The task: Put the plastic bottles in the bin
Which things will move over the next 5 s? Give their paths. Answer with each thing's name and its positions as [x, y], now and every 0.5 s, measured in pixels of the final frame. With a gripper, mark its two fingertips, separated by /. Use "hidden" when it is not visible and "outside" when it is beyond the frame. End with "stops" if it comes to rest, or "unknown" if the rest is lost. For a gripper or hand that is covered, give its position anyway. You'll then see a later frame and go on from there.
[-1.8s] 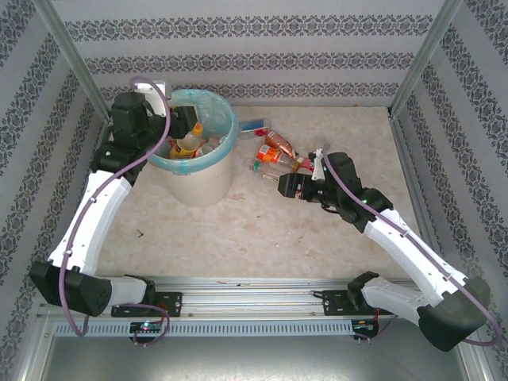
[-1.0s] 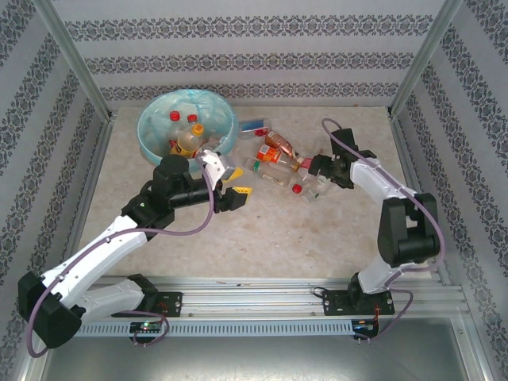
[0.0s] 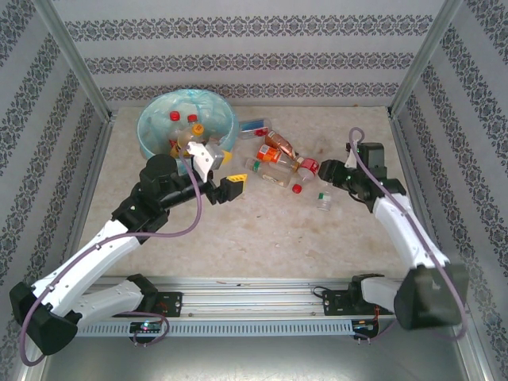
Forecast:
clear bottle with green label: [326, 190] [295, 203] [264, 216] [262, 206] hidden hidden hidden [163, 137] stops
robot's left gripper: [232, 157]/[247, 176] [253, 173]/[261, 190] [265, 194]/[264, 215] [262, 186]/[265, 202] [153, 68]/[178, 75] [159, 84]/[178, 89] [154, 113]/[177, 116] [157, 116]/[177, 118] [154, 118]/[173, 121] [224, 141]/[239, 157] [266, 172]/[277, 197]
robot's right gripper: [321, 169]/[334, 174] [272, 202]/[276, 190] [258, 224]/[257, 209] [261, 223]/[265, 194] [285, 188]/[311, 166] [294, 191]/[321, 171] [294, 193]/[321, 174] [280, 187]/[307, 171] [293, 156]/[323, 157] [314, 145]/[338, 157] [307, 156]/[326, 167]

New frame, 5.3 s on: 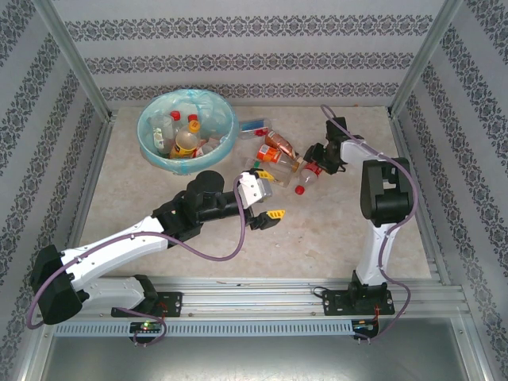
clear cola bottle with red label and cap: [310, 171] [322, 179] [284, 184] [259, 192] [251, 193] [235, 162] [199, 98] [200, 117] [189, 122] [195, 130] [202, 134]
robot's left gripper: [274, 181]/[284, 210] [268, 174]/[282, 204] [244, 145]/[262, 169] [254, 151]/[259, 176] [257, 158]/[258, 172] [228, 126]/[236, 139] [181, 58]/[203, 65] [187, 84]/[205, 89] [163, 98]/[179, 96] [170, 100]/[186, 100] [189, 101]/[206, 105]
robot's right gripper: [309, 160]/[322, 168] [319, 164]/[330, 170] [272, 184]/[279, 174] [249, 203]/[251, 188] [246, 205]/[249, 185] [266, 181]/[288, 157] [292, 173]/[322, 156] [302, 182]/[332, 166] [296, 184]/[327, 169] [292, 184]/[321, 169] [287, 184]/[316, 170]

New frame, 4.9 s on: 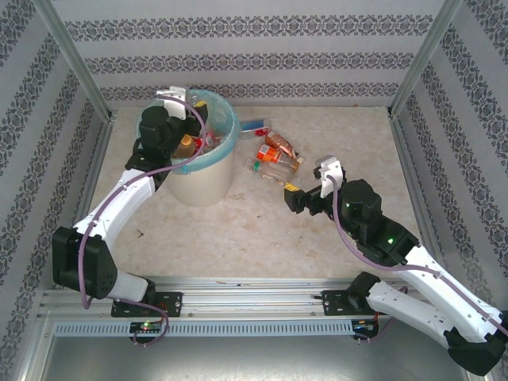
brown coffee bottle: [282, 145] [282, 145] [282, 145] [282, 145] [282, 145] [282, 145] [282, 145] [285, 143] [293, 139] [301, 134] [318, 133]
clear bottle with orange label: [277, 158] [277, 158] [277, 158] [277, 158] [277, 158] [277, 158] [277, 158] [279, 156] [283, 152] [287, 148] [295, 147]
robot's left gripper: [186, 101]/[202, 104] [197, 102]/[212, 106] [181, 100]/[206, 107] [190, 75]/[200, 76] [184, 93]/[189, 93] [182, 109]/[187, 108] [179, 104]/[195, 103] [175, 111]/[195, 115] [230, 157]/[243, 181] stops
robot's right gripper: [287, 184]/[317, 170] [287, 184]/[316, 170] [283, 182]/[312, 167] [286, 181]/[315, 166] [290, 186]/[319, 171] [288, 188]/[316, 173] [283, 187]/[311, 174] [277, 170]/[305, 161] [265, 175]/[287, 163] [269, 187]/[288, 175] [272, 190]/[285, 182]

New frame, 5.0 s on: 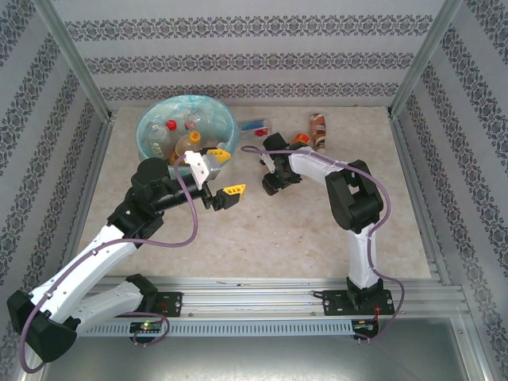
clear cola bottle with red label and cap: [199, 133] [199, 133] [199, 133] [199, 133] [199, 133] [199, 133] [199, 133] [200, 135] [202, 139] [204, 142] [206, 144]
clear tea bottle with white cap and green neck band: [276, 169] [279, 165] [285, 161] [273, 168] [256, 179] [252, 181] [247, 170] [228, 143] [200, 116] [197, 112] [211, 123]
brown coffee bottle: [318, 133] [342, 137] [364, 148] [378, 164] [383, 183] [379, 201] [375, 210] hidden [337, 231] [330, 230] [317, 229]
clear bottle with orange label: [295, 147] [304, 154] [306, 158] [305, 162] stops
robot's left gripper: [231, 157]/[245, 185] [229, 157]/[244, 184] [234, 154]/[250, 173] [242, 154]/[252, 171] [245, 155]/[252, 168] [245, 156]/[250, 164] [235, 146]/[241, 153] [202, 103]/[212, 110] [152, 75]/[168, 76] [199, 91]/[212, 96] [208, 103]/[220, 108]
robot's right gripper: [272, 190]/[285, 182] [274, 188]/[287, 181] [280, 190]/[294, 181] [267, 199]/[278, 186] [255, 211]/[263, 195] [252, 214]/[259, 196] [251, 217]/[265, 187] [264, 198]/[286, 170] [270, 197]/[294, 172] [305, 201]/[335, 193] [308, 216]/[337, 214]

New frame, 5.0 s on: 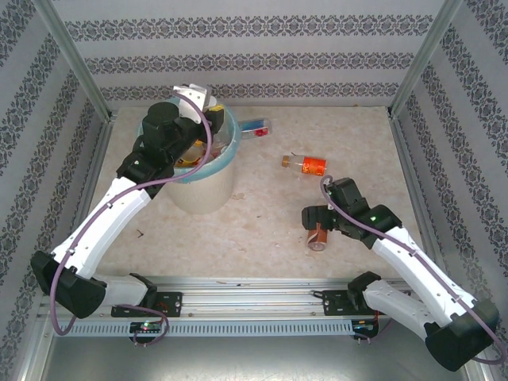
clear tea bottle with white cap and green neck band: [211, 123] [209, 125] [206, 125] [215, 124] [217, 124] [216, 127] [217, 134] stops
brown coffee bottle: [317, 229] [306, 225] [296, 220] [293, 219] [297, 221] [298, 221] [292, 218] [298, 221] [298, 222] [293, 218] [287, 211]
robot's left gripper: [208, 102]/[220, 107] [201, 106]/[214, 110] [198, 108]/[211, 111] [216, 106]/[227, 112] [222, 105]/[233, 110] [215, 110]/[226, 112] [212, 122]/[223, 125] [208, 122]/[230, 129] [196, 104]/[214, 109] [209, 134]/[225, 142] [215, 137]/[231, 148]
robot's right gripper: [308, 216]/[337, 214] [301, 218]/[329, 219] [301, 217]/[328, 217] [297, 218]/[324, 218] [291, 219]/[318, 219] [290, 219]/[317, 218] [289, 216]/[316, 215] [289, 217]/[316, 216] [285, 212]/[312, 211] [284, 220]/[312, 221] [286, 229]/[306, 230]

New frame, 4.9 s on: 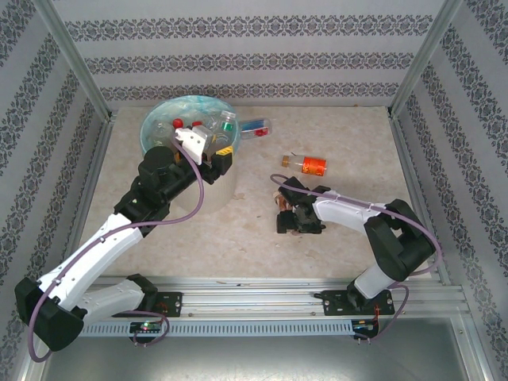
brown coffee bottle: [287, 212] [288, 205] [288, 194] [283, 193] [281, 194] [279, 196] [272, 188] [264, 176] [179, 105] [183, 111] [187, 121]
robot's left gripper: [215, 137]/[231, 148] [211, 136]/[229, 147] [226, 144]/[242, 157] [253, 159]/[265, 178] [266, 161]/[273, 183] [272, 166]/[275, 182] [273, 170]/[275, 178] [261, 146]/[265, 153] [161, 75]/[175, 78] [177, 82]/[187, 84] [186, 95]/[195, 97]
robot's right gripper: [283, 229]/[307, 230] [287, 224]/[303, 224] [285, 214]/[300, 212] [274, 214]/[284, 204] [268, 216]/[278, 205] [268, 219]/[277, 208] [263, 223]/[272, 213] [265, 213]/[286, 195] [275, 211]/[298, 194] [281, 212]/[304, 196] [277, 212]/[301, 197]

